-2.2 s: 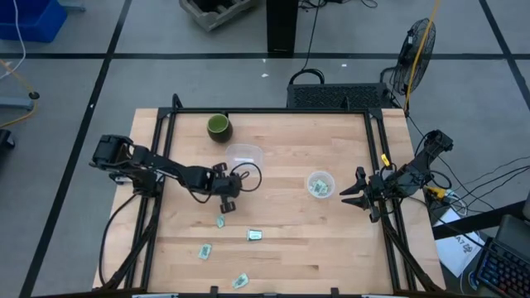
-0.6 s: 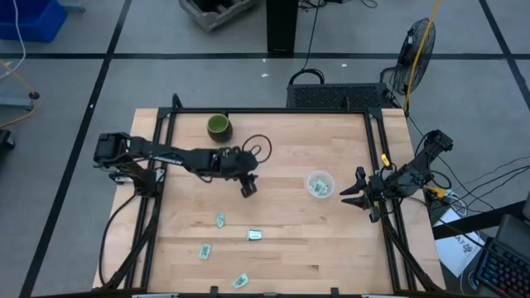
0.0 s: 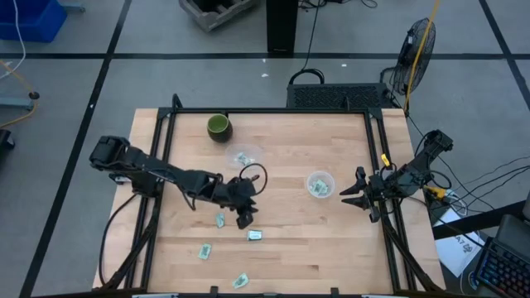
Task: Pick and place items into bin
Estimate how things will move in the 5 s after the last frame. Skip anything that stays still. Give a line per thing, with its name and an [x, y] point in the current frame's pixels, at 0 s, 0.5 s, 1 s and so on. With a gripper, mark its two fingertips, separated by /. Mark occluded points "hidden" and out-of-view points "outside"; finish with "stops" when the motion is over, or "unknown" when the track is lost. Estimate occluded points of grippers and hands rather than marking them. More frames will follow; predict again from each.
small green and white packet: [254, 235] [254, 235] [254, 235] [254, 235] [256, 235] [259, 236] [259, 229] [252, 194] [245, 160] [250, 159] [253, 158]
small mint green packet: [220, 220] [220, 220] [220, 220] hidden hidden hidden hidden hidden [231, 220] stops
robot's left gripper: [255, 203]/[258, 210] [242, 218]/[245, 223] [243, 222]/[247, 226] [246, 227]/[251, 231] [250, 234]/[254, 237] [250, 238]/[253, 241] [261, 234]/[261, 235] [261, 198]/[261, 198] [241, 159]/[242, 159] [241, 161]/[244, 163] [242, 192]/[246, 196]

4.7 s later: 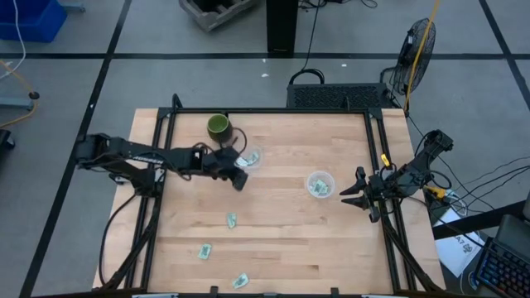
small mint green packet: [231, 220] [231, 220] [231, 220] [231, 221] [232, 221] [233, 220] [237, 217] [241, 213] [255, 179] [240, 160] [241, 159]
robot's left gripper: [244, 171]/[248, 175] [240, 203]/[243, 207] [223, 215]/[230, 220] [221, 215]/[228, 217] [224, 212]/[230, 214] [228, 217]/[234, 218] [229, 223]/[230, 223] [238, 210]/[239, 210] [252, 176]/[252, 176] [235, 158]/[235, 158] [236, 155]/[239, 157]

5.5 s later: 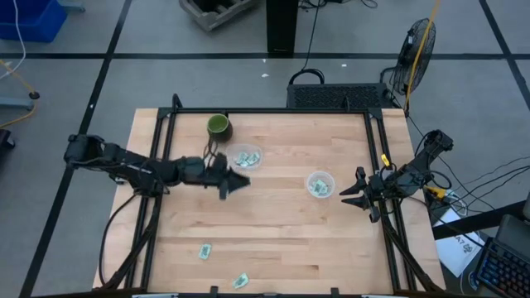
small mint green packet: [205, 251] [205, 251] [205, 251] [205, 251] [205, 251] [205, 251] [205, 254] [205, 254] [213, 244] [229, 219] [237, 193]
robot's left gripper: [249, 179]/[250, 183] [236, 225]/[236, 231] [210, 236]/[213, 242] [205, 232]/[208, 238] [202, 234]/[205, 239] [203, 240]/[206, 246] [205, 244]/[208, 250] [205, 245]/[207, 250] [216, 242]/[216, 243] [236, 205]/[236, 205] [251, 172]/[251, 172]

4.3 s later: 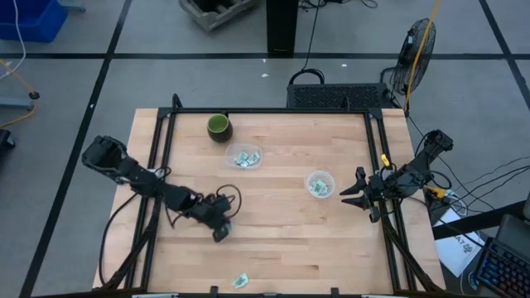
small mint green packet: [226, 229] [234, 204] [242, 178] [248, 157] stops
robot's left gripper: [230, 222]/[231, 223] [244, 185]/[245, 186] [249, 156]/[250, 157] [242, 151]/[245, 153] [251, 176]/[252, 177] [245, 229]/[245, 229] [242, 258]/[242, 258] [240, 281]/[240, 283] [243, 287]/[243, 296] [237, 284]/[237, 292] [237, 280]/[237, 288]

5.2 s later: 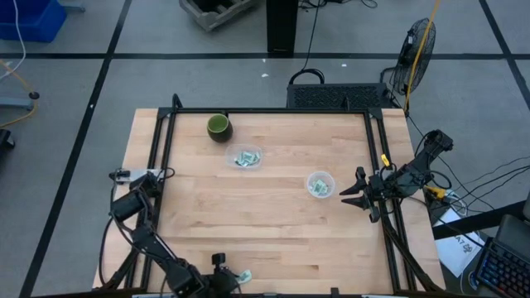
small mint green packet: [243, 277] [253, 263] [258, 223] [262, 183] [255, 165] [248, 157] [246, 157] hidden [245, 157] stops
robot's left gripper: [239, 277]/[239, 285] [250, 266]/[250, 266] [255, 223]/[255, 223] [254, 174]/[254, 174] [256, 154]/[256, 154] [243, 152]/[243, 152] [247, 159]/[248, 163] [252, 197]/[252, 197] [224, 197]/[224, 197] [208, 192]/[208, 192] [202, 194]/[201, 195]

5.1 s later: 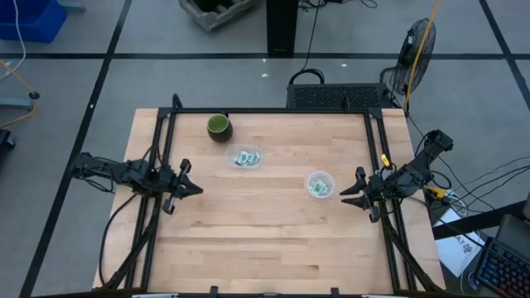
robot's right gripper: [343, 200]/[341, 195] [343, 200]/[341, 195] [341, 205]/[339, 199] [334, 191]/[333, 186] stops

